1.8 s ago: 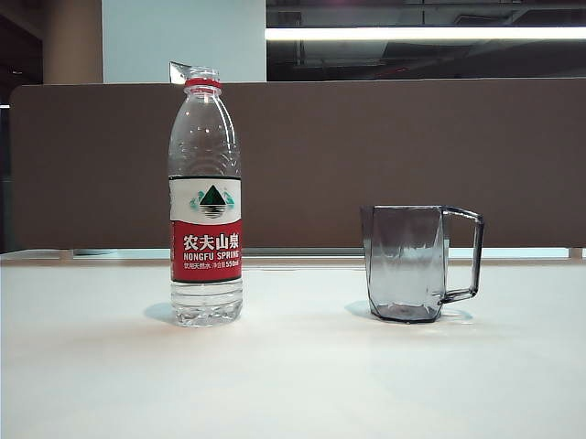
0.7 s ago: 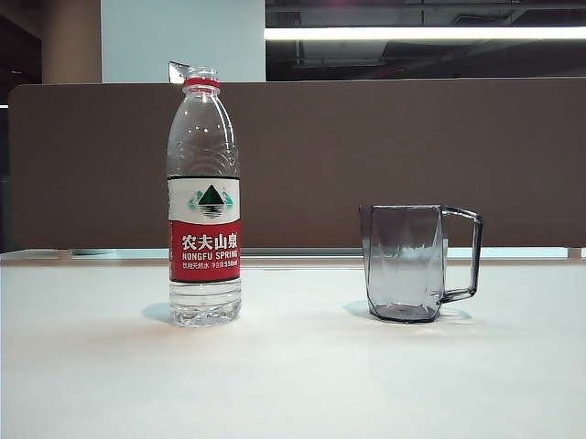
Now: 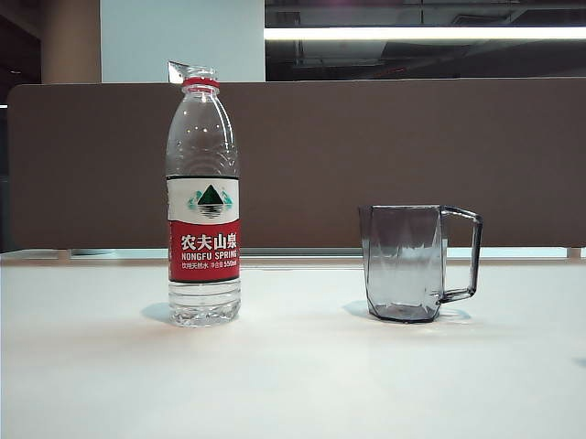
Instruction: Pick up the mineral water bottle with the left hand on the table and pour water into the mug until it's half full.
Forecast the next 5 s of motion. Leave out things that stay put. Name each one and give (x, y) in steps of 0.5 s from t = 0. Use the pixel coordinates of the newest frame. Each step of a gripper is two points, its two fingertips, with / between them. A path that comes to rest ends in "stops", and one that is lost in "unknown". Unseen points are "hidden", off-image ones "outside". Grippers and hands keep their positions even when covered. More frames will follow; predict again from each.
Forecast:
robot's left gripper: outside outside/(3, 71) (81, 84)/(84, 82) (113, 104)/(117, 103) (106, 136)/(166, 115) (133, 165)/(193, 148) (161, 183)/(221, 167) (167, 193)/(228, 181) (167, 180)/(229, 166) (184, 195)/(245, 183) (193, 208)/(254, 198)
robot's right gripper: outside outside (474, 0)/(474, 0) (469, 3)/(469, 3) stops

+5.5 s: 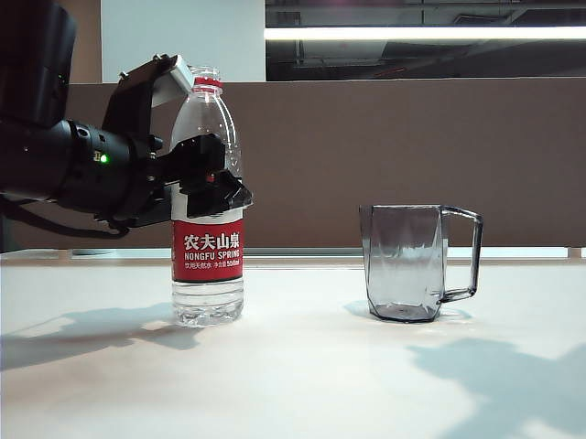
clear water bottle with red label: (207, 199) (207, 200) (219, 187) (252, 152) (281, 173) (311, 175) (326, 184) stops
robot's left gripper: (198, 209)/(246, 201) (207, 208)/(236, 203) (216, 204)/(243, 200) (249, 160)/(275, 157) (279, 174)/(304, 173) (305, 181)/(329, 182) (326, 183)/(349, 192) (324, 192)/(344, 206) (324, 191)/(343, 207) (319, 194)/(338, 210) (321, 186)/(337, 206)
robot's right gripper: (469, 3)/(469, 3) (469, 3)/(469, 3) (469, 3)/(469, 3) (469, 3)/(469, 3) (469, 4)/(469, 4) (487, 26)/(487, 26) stops

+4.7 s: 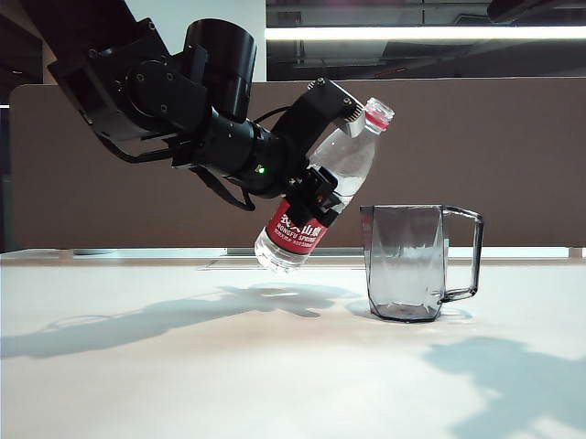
clear water bottle with red label: (327, 187) (327, 189) (326, 198) (322, 203) (318, 202) (319, 199) (321, 194) stops
robot's left gripper: (320, 187)/(338, 205) (322, 185)/(336, 207) (322, 192)/(332, 217) (319, 198)/(325, 224) (317, 192)/(324, 219) (320, 187)/(323, 216) (321, 186)/(323, 215) (322, 180)/(324, 209) stops
robot's right gripper: (489, 27)/(489, 27) (494, 36)/(494, 36) (498, 43)/(498, 43) (498, 43)/(498, 43) (498, 44)/(498, 44) (498, 44)/(498, 44) (498, 44)/(498, 44) (498, 44)/(498, 44) (498, 44)/(498, 44) (502, 49)/(502, 49) (502, 47)/(502, 47)

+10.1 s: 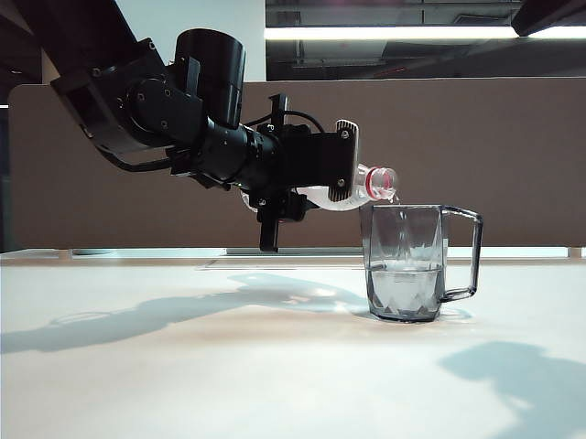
clear water bottle with red label: (316, 190) (316, 189) (313, 178) (285, 133) (241, 130) (195, 156) (153, 194) (153, 193) (153, 200) stops
robot's left gripper: (320, 175)/(318, 204) (319, 175)/(318, 204) (315, 175)/(322, 202) (280, 129)/(297, 146) (249, 124)/(272, 130) (181, 162)/(207, 161) (152, 200)/(179, 197) (152, 201)/(180, 198) (137, 199)/(196, 193) (114, 189)/(173, 182) (93, 137)/(97, 136)

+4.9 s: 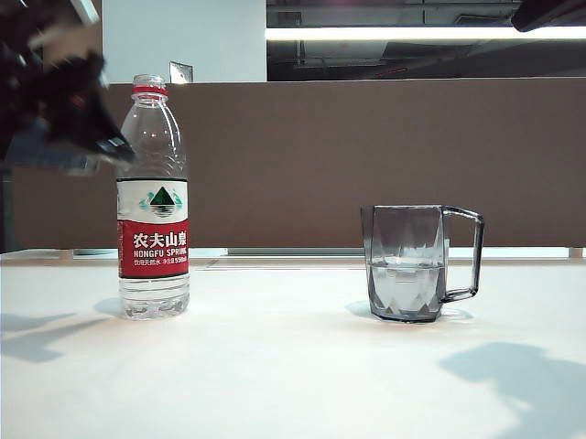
robot's left gripper: (86, 165)/(127, 158) (23, 82)/(27, 81) outside outside outside stops
robot's right gripper: (513, 37)/(513, 37) (513, 37)/(513, 37) (513, 37)/(513, 37) (513, 37)/(513, 37) (513, 37)/(513, 37) (513, 37)/(513, 37) (513, 37)/(513, 37) (513, 37)/(513, 37) outside outside outside

